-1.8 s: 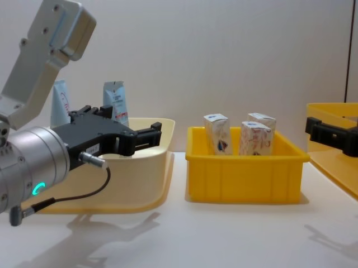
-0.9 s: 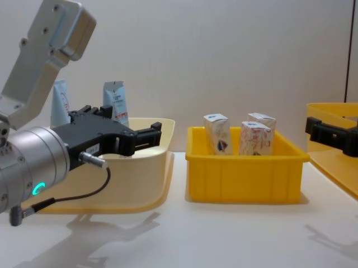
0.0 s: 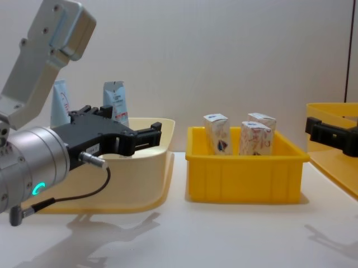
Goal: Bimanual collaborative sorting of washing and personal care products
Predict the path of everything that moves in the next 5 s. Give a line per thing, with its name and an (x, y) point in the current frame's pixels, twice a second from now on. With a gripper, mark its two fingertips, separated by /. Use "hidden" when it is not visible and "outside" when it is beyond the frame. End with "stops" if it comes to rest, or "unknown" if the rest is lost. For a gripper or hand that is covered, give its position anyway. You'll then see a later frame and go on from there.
blue and white cleanser tube: (117, 132) (117, 132) (117, 132) (117, 132) (118, 132) (120, 133) (121, 133) (126, 116) (148, 77) (175, 55) (201, 58)
left gripper: (109, 113)/(158, 133) (98, 110)/(147, 127) (91, 109)/(138, 121) (92, 110)/(136, 117) (99, 112)/(136, 117) (107, 113)/(134, 117) (116, 115)/(133, 118) (119, 98)/(136, 101) (140, 56)/(157, 56) (167, 31)/(184, 30) (195, 34)/(211, 33)

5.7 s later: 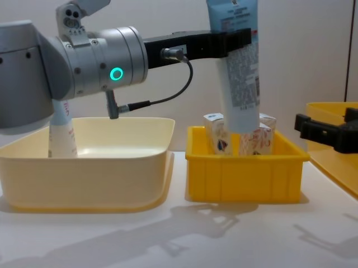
blue and white cleanser tube: (237, 61) (240, 63) (240, 63) (241, 64) (241, 64) (263, 62) (313, 48) (357, 35) hidden hidden hidden
left gripper: (234, 38)/(249, 37) (237, 39)/(252, 38) (237, 40)/(253, 39) (236, 40)/(255, 39) (233, 40)/(261, 39) (227, 39)/(267, 39) (224, 38)/(270, 39) stops
right gripper: (298, 123)/(348, 116) (263, 106)/(307, 97) (232, 91)/(274, 83) (221, 86)/(258, 81) (222, 85)/(250, 81) (246, 82)/(269, 79) (299, 65)/(318, 62) (354, 36)/(357, 35) outside outside outside

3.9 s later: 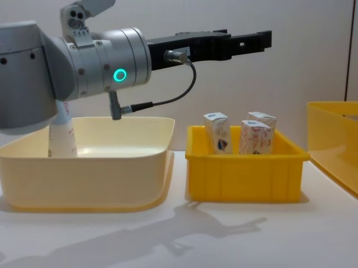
left gripper: (224, 38)/(270, 39) (224, 38)/(270, 39) (224, 38)/(270, 39) (224, 38)/(270, 39) (224, 38)/(270, 39) (224, 38)/(270, 39) (224, 38)/(270, 39) (198, 61)/(243, 67) (166, 85)/(212, 97) (129, 105)/(176, 123) (109, 112)/(158, 133)

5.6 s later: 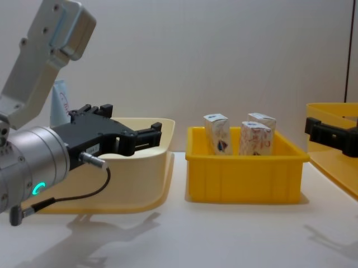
pink patterned soap box: (255, 151) (255, 151) (255, 151) (255, 151) (255, 151) (254, 151) (253, 150) (251, 150) (251, 118) (266, 66) (321, 24)
right gripper: (308, 126)/(357, 122) (307, 125)/(357, 121) (286, 120)/(336, 117) (264, 124)/(311, 121) (248, 127)/(292, 125) (242, 128)/(282, 126) (243, 127)/(274, 125) (243, 126)/(266, 125) (245, 93)/(267, 92) (263, 40)/(287, 38) (312, 0)/(336, 0)

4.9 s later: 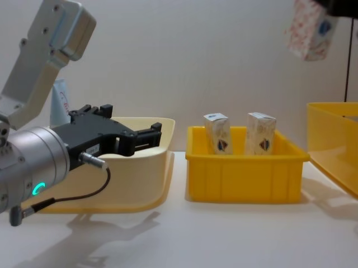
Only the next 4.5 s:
pink patterned soap box: (313, 24) (354, 26) hidden hidden hidden hidden hidden hidden hidden hidden
right gripper: (312, 0)/(336, 0) outside outside outside outside outside outside (347, 75)/(357, 71) (321, 108)/(357, 104) (310, 124)/(357, 120)

